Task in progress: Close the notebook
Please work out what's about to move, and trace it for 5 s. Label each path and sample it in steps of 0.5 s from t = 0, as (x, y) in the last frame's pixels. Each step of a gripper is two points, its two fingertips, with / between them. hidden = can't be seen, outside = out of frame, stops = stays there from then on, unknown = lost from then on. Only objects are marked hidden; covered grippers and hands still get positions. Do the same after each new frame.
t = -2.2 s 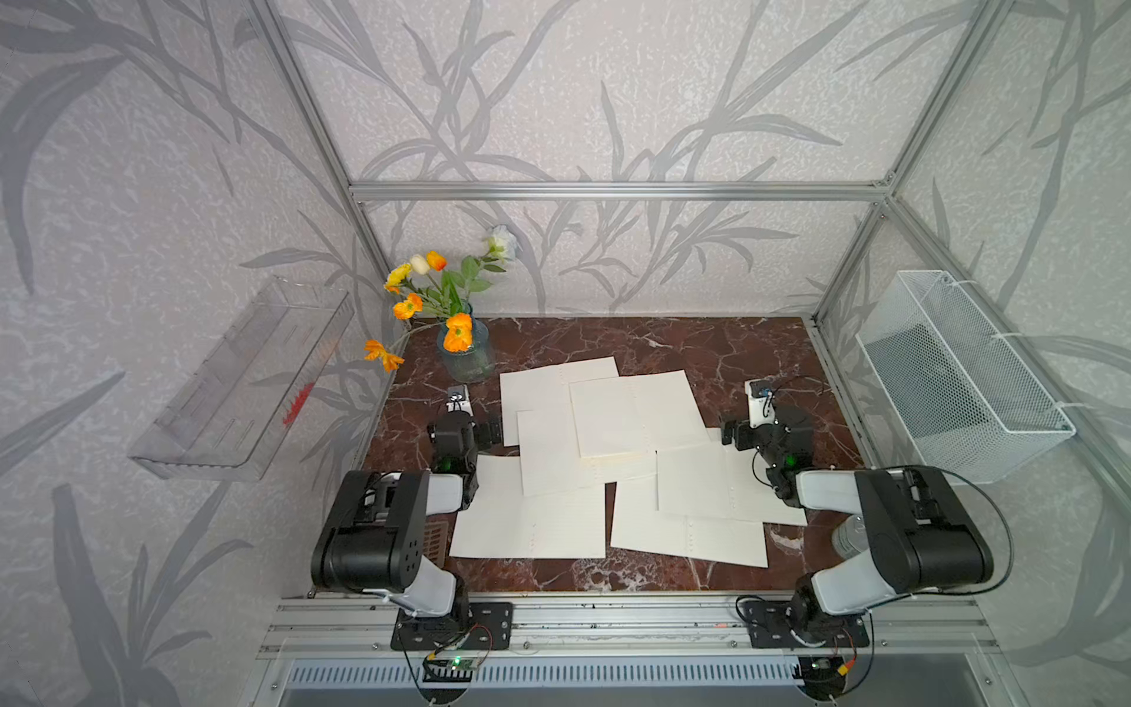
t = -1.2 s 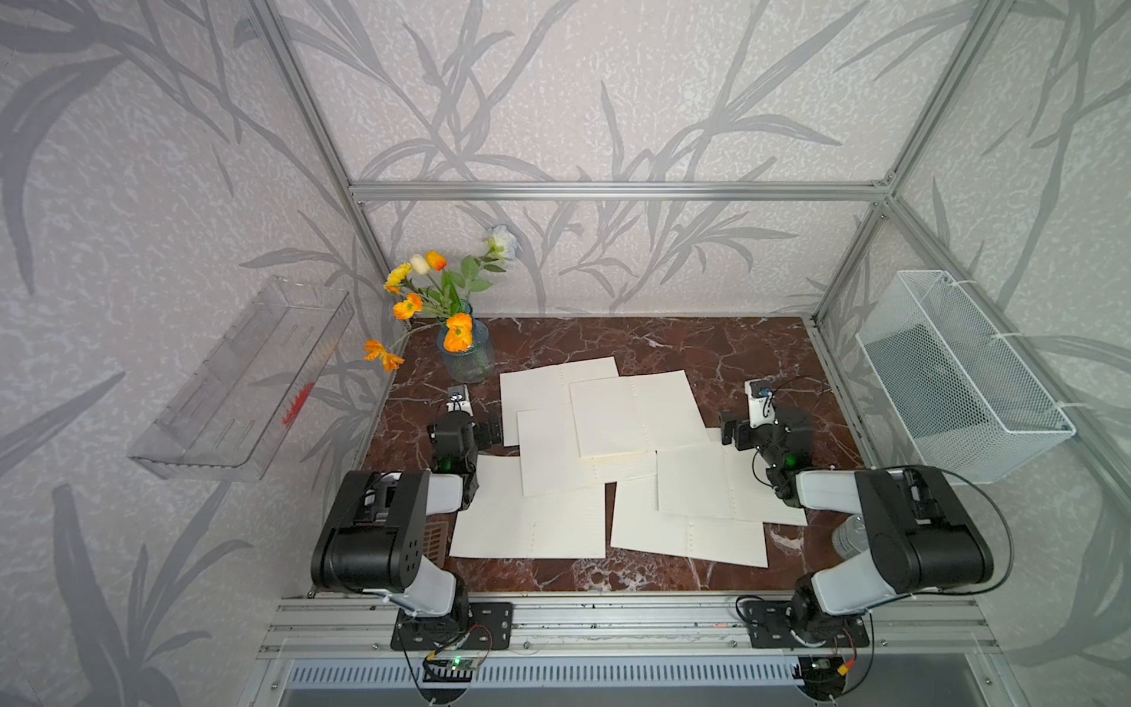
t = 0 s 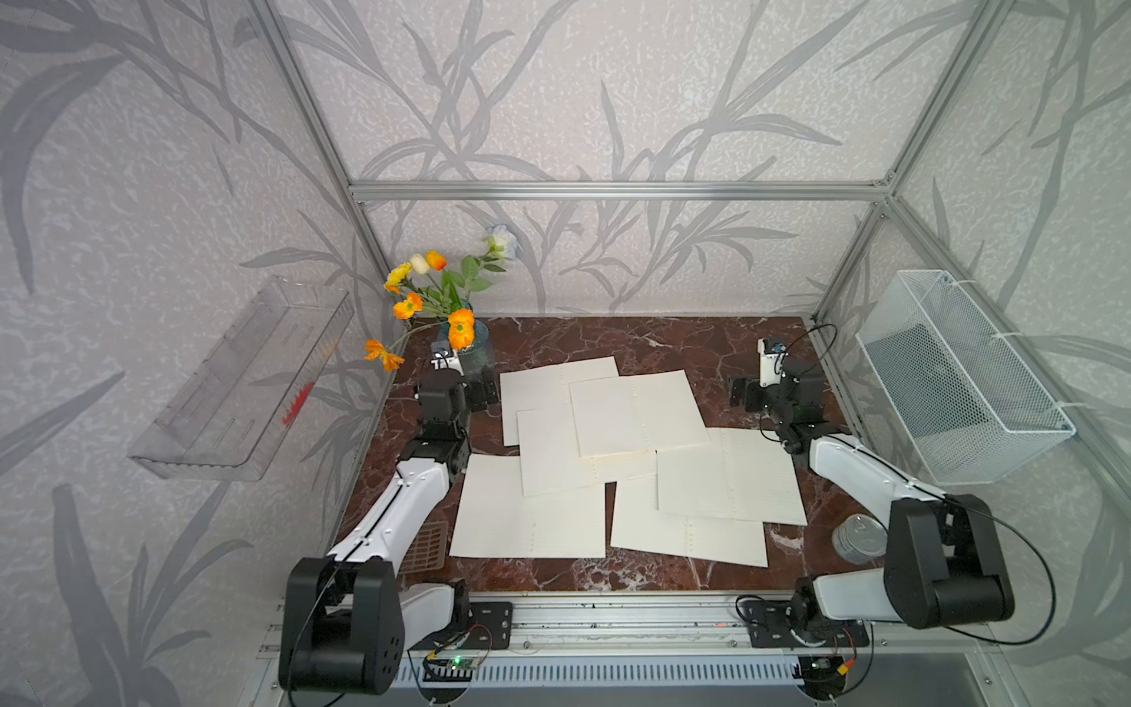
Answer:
robot's left gripper: (438, 378)/(485, 369) (451, 361)/(500, 350) (482, 379)/(528, 364) (524, 383)/(568, 374) (550, 409)/(590, 401) (566, 419)/(600, 409) (573, 430)/(604, 419) (574, 435)/(604, 424) (580, 433)/(608, 423) stops
robot's right gripper: (729, 376)/(771, 373) (720, 353)/(766, 354) (734, 368)/(781, 374) (699, 377)/(741, 379) (682, 390)/(721, 392) (679, 400)/(717, 402) (680, 405)/(713, 407) (679, 411)/(710, 413) (677, 418)/(707, 421) stops

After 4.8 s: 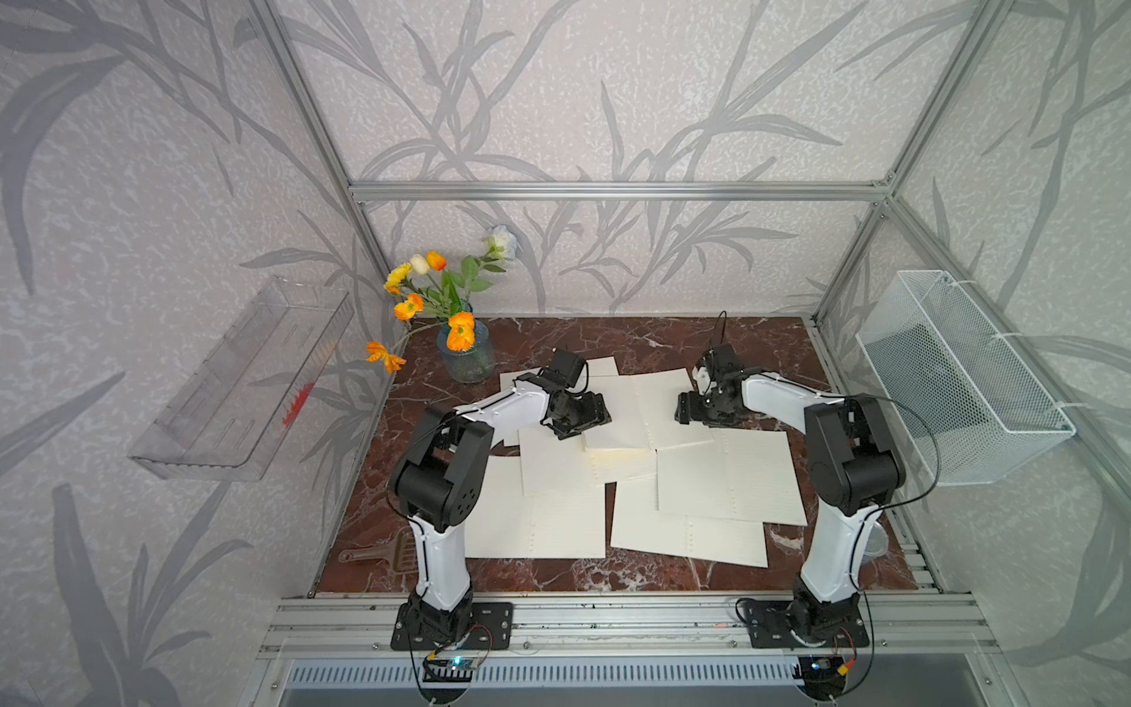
yellow-covered notebook: (640, 408) (639, 406) (638, 403) (639, 399) (645, 395) (655, 395) (661, 403) stops
robot's left gripper: (583, 431)/(610, 420) (584, 426)/(611, 415) (590, 417)/(617, 406) (604, 405)/(631, 394) (627, 396)/(653, 386) (651, 391)/(675, 383) (635, 392)/(657, 387) (619, 417)/(638, 414) (621, 427)/(639, 423) (628, 426)/(645, 421) (635, 424)/(651, 418)
robot's right gripper: (675, 418)/(704, 421) (675, 417)/(703, 420) (673, 417)/(702, 420) (670, 417)/(698, 420) (666, 416)/(693, 420) (682, 407)/(710, 414) (697, 398)/(720, 404) (689, 405)/(703, 408) (687, 414)/(696, 415) stops

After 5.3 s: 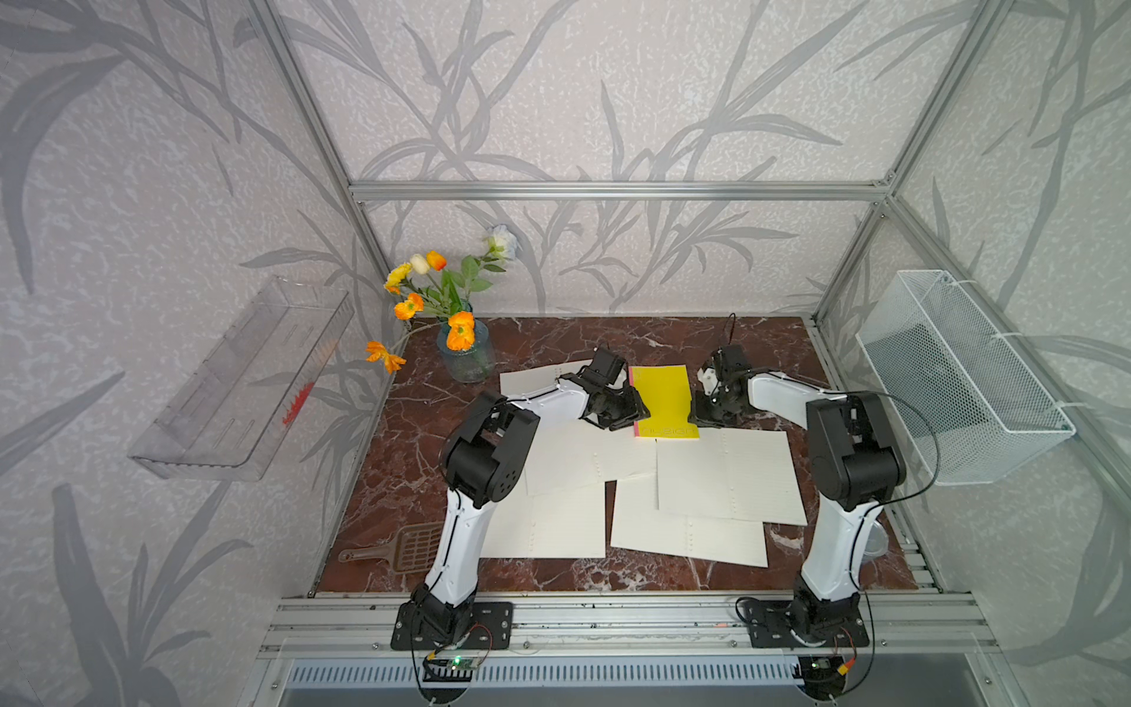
yellow-covered notebook: (663, 401) (663, 398) (663, 395) (670, 382) (687, 367) (712, 348) (718, 354) (717, 361) stops
robot's left gripper: (635, 422)/(650, 416) (642, 420)/(655, 415) (647, 417)/(652, 416) (656, 410)/(657, 409) (679, 384)/(679, 383) (712, 365)/(713, 364) (716, 374)/(717, 373) (717, 377)/(722, 373) (705, 387)/(717, 379) (685, 378)/(702, 371) (640, 398)/(659, 394)
robot's right gripper: (687, 421)/(694, 422) (680, 422)/(687, 423) (679, 422)/(687, 423) (687, 407)/(698, 409) (720, 387)/(732, 390) (737, 394)/(750, 398) (741, 399)/(755, 404) (742, 399)/(757, 404) (740, 398)/(760, 404) (736, 400)/(761, 407) (718, 394)/(750, 398)

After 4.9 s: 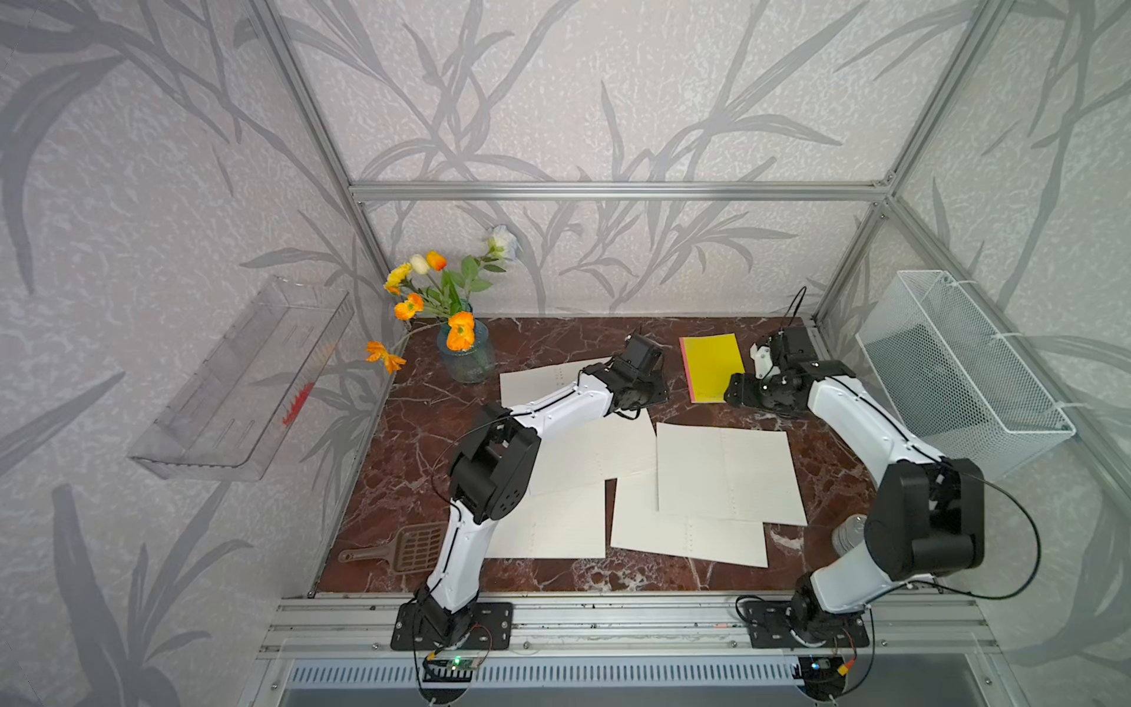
yellow-covered notebook: (714, 368) (714, 368) (714, 368) (714, 368) (714, 368) (720, 368) (732, 366) (746, 363) (756, 361) (764, 361) (769, 361)
robot's left gripper: (650, 394)/(669, 390) (592, 407)/(613, 401) (572, 405)/(593, 398) (567, 407)/(588, 399) (565, 409)/(586, 402) stops
robot's right gripper: (724, 397)/(756, 403) (694, 386)/(726, 384) (684, 390)/(716, 384) (685, 393)/(715, 386) (688, 393)/(714, 387) (699, 392)/(723, 388) (711, 387)/(735, 386) (722, 383)/(746, 383) (731, 379)/(756, 380) (743, 379)/(768, 381) (744, 380)/(771, 381)

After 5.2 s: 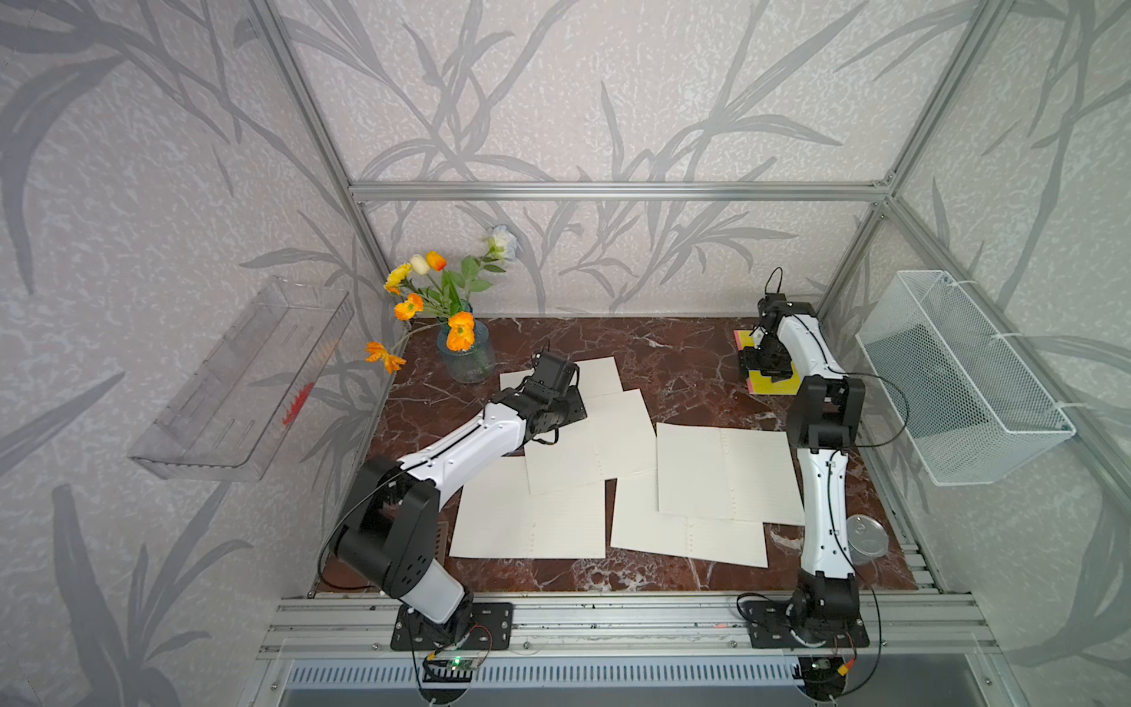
purple-covered notebook: (726, 474) (726, 474) (726, 474) (726, 474) (726, 474) (726, 474) (729, 473) (732, 473) (735, 472) (732, 472) (704, 463)
robot's left gripper: (558, 411)/(579, 403) (557, 411)/(579, 402) (578, 421)/(600, 414) (615, 454)/(636, 451) (636, 469)/(657, 469) (647, 474)/(666, 474) (656, 478)/(674, 478) (665, 477)/(680, 477) (672, 476)/(677, 476) (670, 477)/(671, 477) (649, 462)/(649, 462)
robot's right gripper: (742, 379)/(771, 381) (731, 372)/(760, 375) (721, 412)/(751, 416) (720, 455)/(747, 460) stops

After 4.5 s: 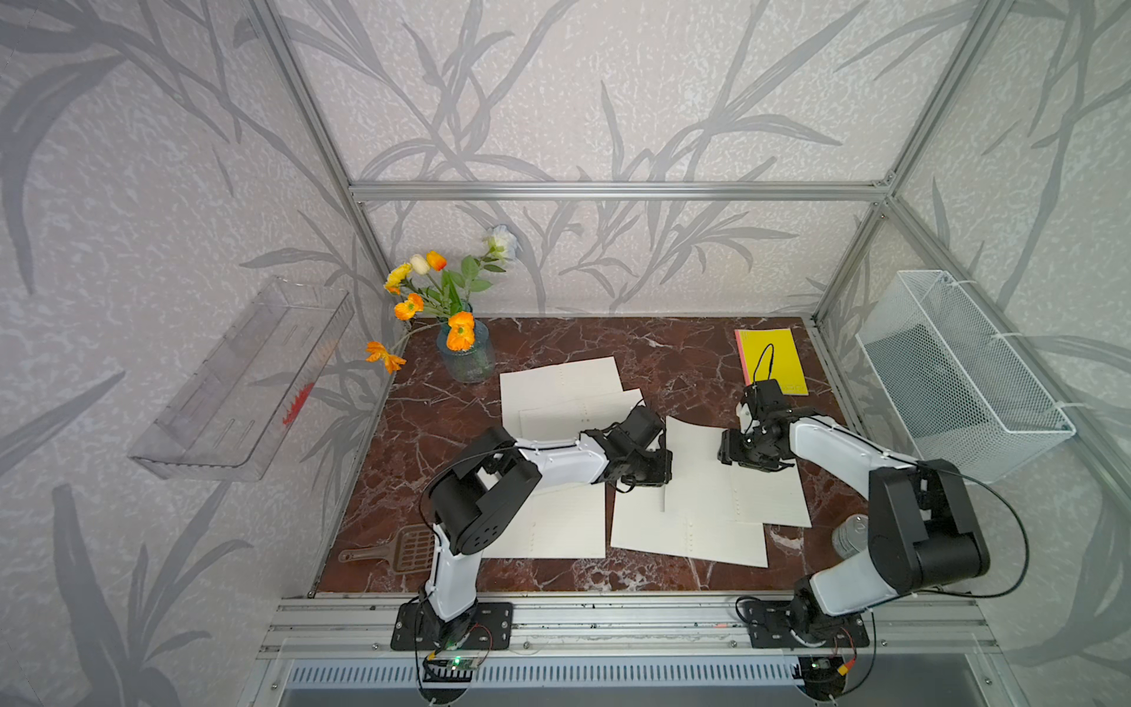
purple-covered notebook: (732, 472) (704, 463) (665, 451) (639, 446) (634, 445) (635, 443) (641, 441) (650, 441) (658, 442) (664, 441) (668, 444)
robot's left gripper: (670, 477)/(671, 477) (649, 462)/(649, 462) (607, 457)/(607, 457) (579, 453)/(582, 453) (580, 452)/(589, 451) (584, 435)/(595, 434) (598, 431)/(609, 430) (628, 433)/(640, 433) (647, 432)/(659, 433) (660, 437)/(673, 438) (656, 439)/(670, 440)
robot's right gripper: (719, 457)/(744, 462) (718, 451)/(743, 456) (716, 445)/(741, 450) (697, 443)/(721, 446) (682, 448)/(705, 449) (682, 451)/(706, 453) (683, 448)/(706, 451) (686, 443)/(710, 446) (695, 438)/(720, 443) (705, 436)/(731, 441) (707, 435)/(734, 441)

